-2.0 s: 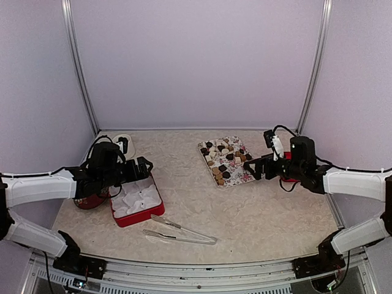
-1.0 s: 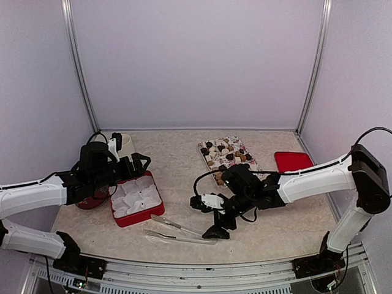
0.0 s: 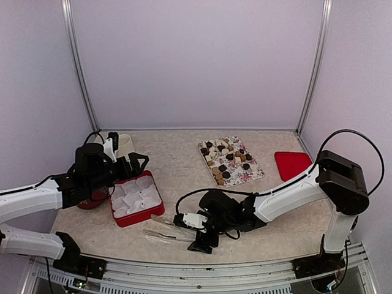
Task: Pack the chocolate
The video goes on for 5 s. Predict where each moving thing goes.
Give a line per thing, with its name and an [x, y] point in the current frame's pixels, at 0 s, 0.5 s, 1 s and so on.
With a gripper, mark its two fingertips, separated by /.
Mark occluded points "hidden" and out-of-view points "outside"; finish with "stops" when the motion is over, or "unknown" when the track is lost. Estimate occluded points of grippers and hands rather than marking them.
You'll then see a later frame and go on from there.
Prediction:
metal tongs with white handle: [179, 233] [179, 233] [180, 234] [190, 226] [211, 189] [244, 173] [250, 180] [250, 183] [248, 181] [241, 173] [230, 162]
round dark chocolate: [227, 175] [227, 175] [227, 175] [227, 175] [227, 175] [227, 175] [227, 175] [227, 175] [227, 174] [217, 164] [202, 152]
robot's left gripper: [129, 164]/[148, 158] [128, 164]/[147, 158] [128, 164]/[146, 158] [127, 162]/[145, 156] [124, 160]/[142, 154] [122, 156]/[138, 149] [121, 158]/[138, 151] [121, 158]/[136, 151] [120, 158]/[136, 151] [119, 158]/[135, 150] [109, 155]/[124, 145]
robot's right gripper: [189, 250]/[192, 227] [183, 248]/[186, 228] [181, 242]/[184, 232] [195, 235]/[197, 227] [219, 191]/[225, 182] [248, 178]/[256, 172] [251, 188]/[258, 183] [246, 188]/[253, 183] [247, 186]/[253, 182] [247, 180]/[252, 176] [227, 166]/[231, 160]

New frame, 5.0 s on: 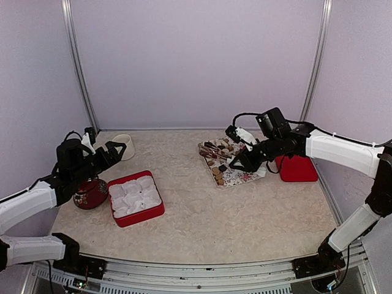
metal tongs with white handle: [232, 161] [183, 178] [157, 199] [151, 201] [150, 204] [148, 204] [150, 202] [204, 167] [228, 170] [243, 176] [243, 178]
round dark chocolate: [204, 151] [149, 174] [123, 200] [119, 202] [118, 208] [120, 215] stops
robot's left gripper: [110, 155]/[125, 145] [103, 156]/[116, 144] [103, 159]/[117, 147] stops
robot's right gripper: [230, 166]/[234, 161] [183, 184]/[186, 178] [157, 206]/[159, 200] [152, 208]/[154, 202] [151, 211]/[152, 205] [149, 212]/[151, 204] [151, 209]/[153, 201] [202, 171]/[207, 165] [244, 177]/[251, 172] [244, 182]/[252, 177] [243, 184]/[250, 179]

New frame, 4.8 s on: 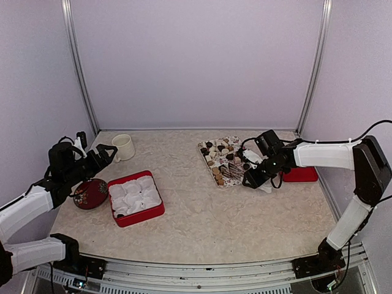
metal tongs with white handle: [244, 178] [241, 176] [241, 175] [238, 162] [204, 170] [182, 187] [170, 198] [167, 200] [166, 202] [165, 202] [178, 177]
square dark chocolate: [222, 168] [222, 168] [222, 165] [214, 150] [171, 162] [148, 184] [137, 197] [135, 200] [136, 206] stops
robot's right gripper: [244, 183]/[251, 178] [240, 182]/[247, 177] [240, 178]/[246, 175] [238, 167]/[242, 163] [206, 173]/[208, 167] [182, 197]/[183, 191] [172, 207]/[173, 201] [169, 209]/[170, 202] [167, 209]/[169, 202] [166, 209]/[168, 202] [177, 185]/[180, 178]

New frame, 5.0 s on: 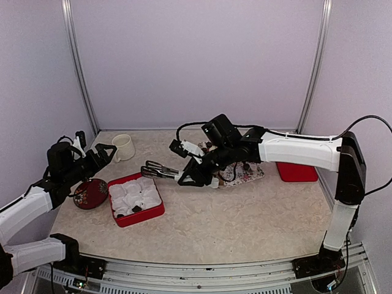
metal tongs with white handle: [179, 176] [242, 165] [262, 174] [264, 181] [261, 180] [258, 177] [257, 173] [250, 164] [216, 170] [185, 190] [180, 197]
round dark chocolate: [246, 166] hidden [246, 166] [246, 166] [245, 165] [242, 162] [241, 159] [231, 149] [189, 160] [154, 186] [149, 195]
robot's right gripper: [180, 183]/[183, 175] [240, 171]/[246, 166] [262, 179]/[269, 176] [263, 187]/[270, 184] [259, 186]/[266, 184] [257, 180]/[264, 177] [255, 177]/[261, 175] [255, 168]/[261, 165] [213, 169]/[217, 164] [185, 197]/[188, 191] [181, 203]/[184, 197]

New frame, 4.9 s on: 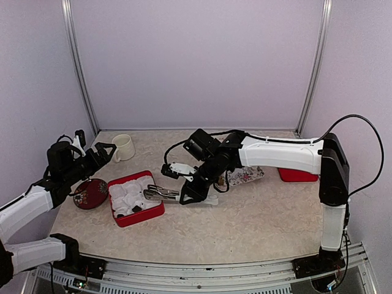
metal tongs with white handle: [180, 197] [181, 198] [181, 200] [180, 191] [198, 185] [227, 185] [245, 185] [244, 187] [244, 187] [244, 180] [214, 166]
round dark chocolate: [149, 194] [150, 197] [150, 202] stops
caramel-brown chocolate: [221, 182] [221, 182] [221, 182] [221, 182] [221, 182] [221, 182] [221, 182] [221, 181] [222, 179] [222, 170] [186, 157]
robot's right gripper: [181, 203]/[184, 197] [182, 205]/[185, 198] [182, 208]/[185, 200] [180, 204]/[184, 196] [203, 168]/[209, 162] [242, 180]/[249, 176] [243, 190]/[250, 186] [242, 193]/[249, 189] [244, 192]/[250, 188] [244, 185]/[249, 182] [220, 163]/[224, 159]

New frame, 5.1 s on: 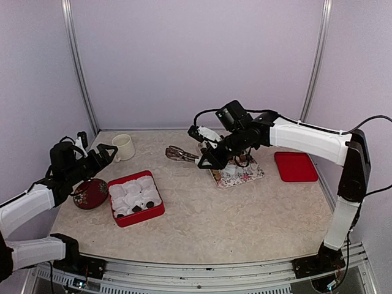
metal tongs with white handle: [200, 161] [164, 184] [150, 194] [149, 196] [148, 195] [165, 176] [213, 176] [243, 186] [243, 186] [240, 183] [243, 179]
caramel-brown chocolate: [170, 153] [134, 182] [121, 194] [121, 201] [120, 204] stops
robot's right gripper: [199, 167]/[202, 162] [159, 193]/[161, 188] [151, 199]/[153, 194] [151, 203]/[153, 197] [149, 202]/[152, 196] [158, 187]/[162, 181] [220, 181]/[226, 176] [243, 189]/[249, 184] [242, 191]/[248, 186] [238, 189]/[245, 184] [241, 186]/[246, 182]

